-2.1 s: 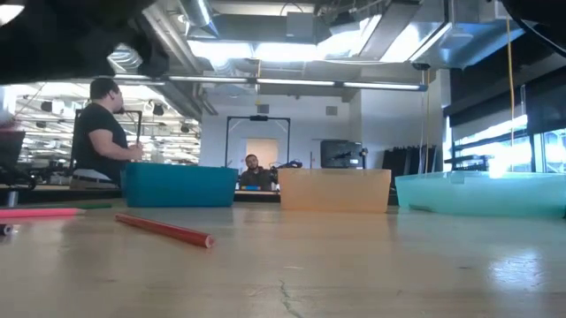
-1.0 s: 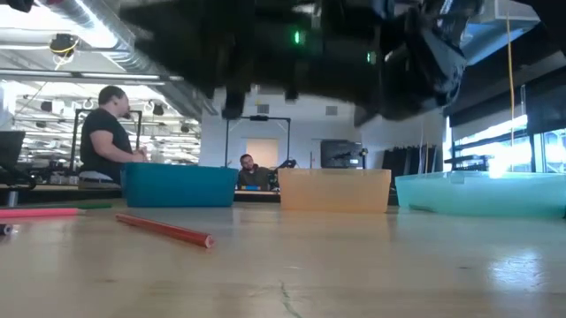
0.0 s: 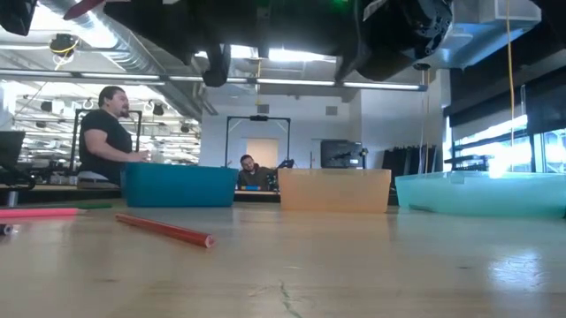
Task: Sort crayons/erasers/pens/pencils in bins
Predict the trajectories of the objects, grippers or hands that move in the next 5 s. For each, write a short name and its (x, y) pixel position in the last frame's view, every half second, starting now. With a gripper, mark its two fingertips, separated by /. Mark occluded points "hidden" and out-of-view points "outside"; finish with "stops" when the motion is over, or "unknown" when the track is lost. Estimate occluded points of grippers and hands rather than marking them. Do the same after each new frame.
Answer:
dark pink pen: (86, 6) (93, 12) (128, 30) (183, 57) (238, 83) (328, 112) (440, 141) hidden hidden hidden hidden
robot's left gripper: outside outside outside outside outside (133, 90)/(135, 80) (189, 144)/(193, 146) (217, 156)/(220, 160) (233, 156)/(235, 159) (231, 159)/(234, 161) (218, 167)/(221, 170)
robot's right gripper: outside/(105, 6) outside/(106, 8) outside/(100, 1) (108, 53)/(112, 57) (189, 72)/(192, 74) (337, 95)/(338, 96) (437, 146)/(439, 145) (450, 183)/(453, 183) (438, 182)/(449, 182) (378, 132)/(386, 135) (295, 117)/(299, 122)

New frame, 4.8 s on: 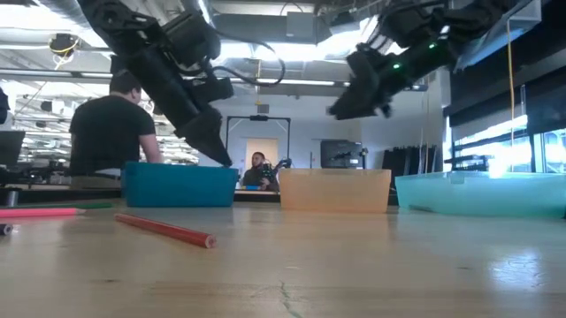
red colored pencil: (165, 231) (165, 231) (165, 231) (165, 231) (180, 229) (217, 226) (254, 223) (276, 222) (273, 222) (261, 222) (261, 222)
dark teal bin: (180, 185) (164, 185) stops
robot's left gripper: (226, 162)/(230, 165) (187, 173)/(190, 177) (173, 138)/(177, 140) (175, 103)/(177, 103) (173, 94)/(176, 96) (171, 98)/(174, 101) (165, 103)/(168, 107) (162, 106)/(165, 109) (162, 106)/(165, 109) (154, 118)/(158, 123) (155, 118)/(158, 122)
robot's right gripper: (328, 114)/(334, 118) (230, 124)/(234, 129) (140, 138)/(152, 146) (123, 201)/(145, 200) (115, 225)/(142, 223) (149, 250)/(151, 250) (202, 213)/(203, 212) (267, 146)/(268, 145) (254, 180)/(261, 180) (260, 231)/(266, 227) (265, 229)/(265, 229)

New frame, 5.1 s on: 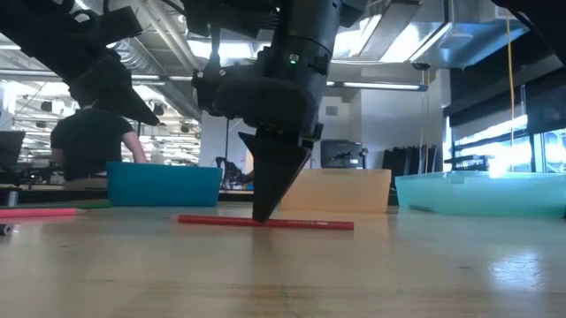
red colored pencil: (261, 222) (273, 222) (283, 217) (283, 217) (283, 217) (283, 217) (286, 217) (303, 218) stops
robot's right gripper: (265, 227)/(265, 227) (273, 215)/(273, 215) (300, 236)/(300, 234) (273, 186)/(271, 184) (222, 193)/(221, 190) (226, 225)/(225, 222) (226, 225)/(226, 224) (243, 219)/(243, 219) (252, 121)/(252, 121) (322, 187)/(318, 185) (344, 232)/(338, 227)

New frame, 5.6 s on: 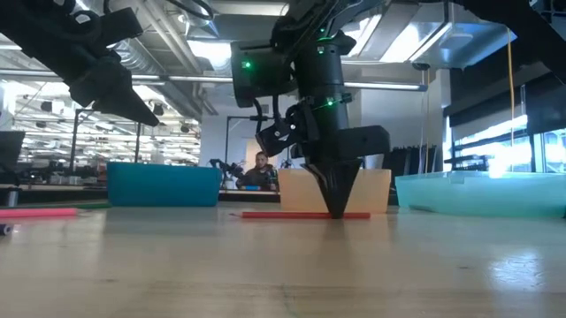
red colored pencil: (301, 215) (305, 218) (310, 221) (314, 224) (314, 224) (323, 224) (323, 224) (320, 224) (319, 207) (297, 191) (261, 212)
robot's right gripper: (341, 231)/(339, 230) (321, 192)/(321, 192) (276, 158)/(276, 158) (286, 197)/(284, 193) (253, 183)/(255, 185) (309, 250)/(310, 247) (306, 246)/(306, 244) (302, 242)/(302, 240) (298, 225)/(298, 224) (294, 130)/(295, 130) (292, 119)/(293, 120)

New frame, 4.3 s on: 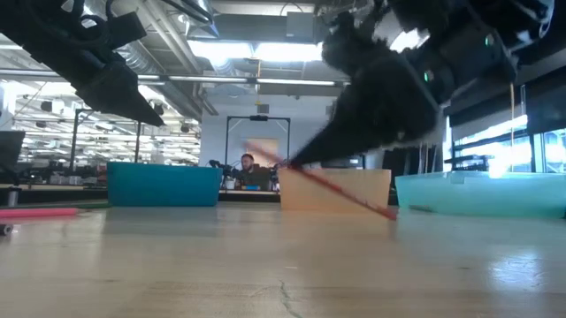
red colored pencil: (320, 181) (264, 207) (256, 219) stops
robot's right gripper: (292, 167)/(292, 167) (302, 96)/(302, 96) (266, 184)/(270, 184) (259, 233)/(264, 228) (262, 235)/(263, 234) (247, 217)/(248, 217) (272, 202)/(274, 200) (281, 204)/(283, 203) (283, 212)/(285, 213) (291, 236)/(294, 235) (284, 227)/(285, 227)

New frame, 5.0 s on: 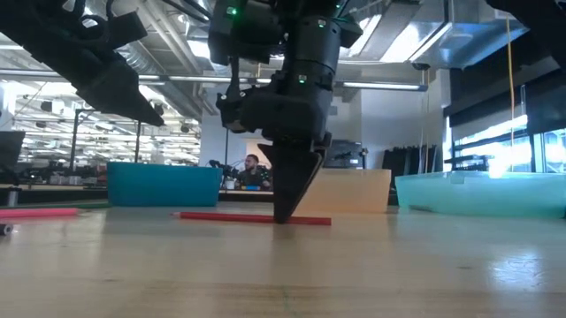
red colored pencil: (254, 218) (277, 166) (309, 144) (337, 159) hidden hidden hidden hidden hidden hidden hidden
bright pink colored pencil: (40, 213) (40, 213) (40, 213) (40, 213) (40, 213) (40, 213) (40, 213) (41, 213) (44, 212) (67, 213) (104, 216)
robot's left gripper: (158, 118)/(162, 123) (157, 119)/(161, 124) (156, 121)/(160, 126) (154, 122)/(158, 127) (155, 122)/(158, 127) (157, 99)/(161, 102) (137, 36)/(141, 33) (135, 44)/(138, 41) (136, 48)/(140, 46) stops
robot's right gripper: (284, 227)/(285, 227) (289, 166)/(289, 166) (317, 133)/(319, 133) (349, 175)/(351, 175) (339, 185)/(348, 184) (236, 99)/(244, 103) (114, 121)/(127, 125) (13, 179)/(29, 178) (57, 225)/(68, 222) (67, 235)/(69, 234) (107, 210)/(109, 210)

